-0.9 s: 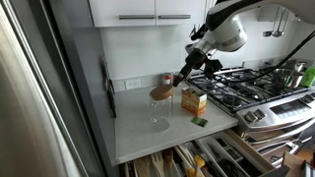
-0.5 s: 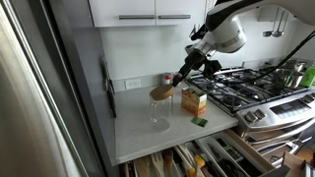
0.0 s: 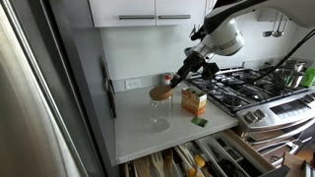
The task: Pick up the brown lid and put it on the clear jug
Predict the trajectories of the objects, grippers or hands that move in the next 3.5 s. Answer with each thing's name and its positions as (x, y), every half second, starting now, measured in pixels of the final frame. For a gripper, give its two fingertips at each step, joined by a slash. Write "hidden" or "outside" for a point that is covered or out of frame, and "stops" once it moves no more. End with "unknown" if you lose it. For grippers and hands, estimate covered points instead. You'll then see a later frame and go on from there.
gripper: (172, 88)/(173, 84) (172, 89)/(172, 85) (171, 87)/(172, 83) (170, 86)/(169, 83) (169, 86)/(169, 84) (170, 90)/(170, 88) (169, 86)/(169, 84) (178, 71)/(176, 71)

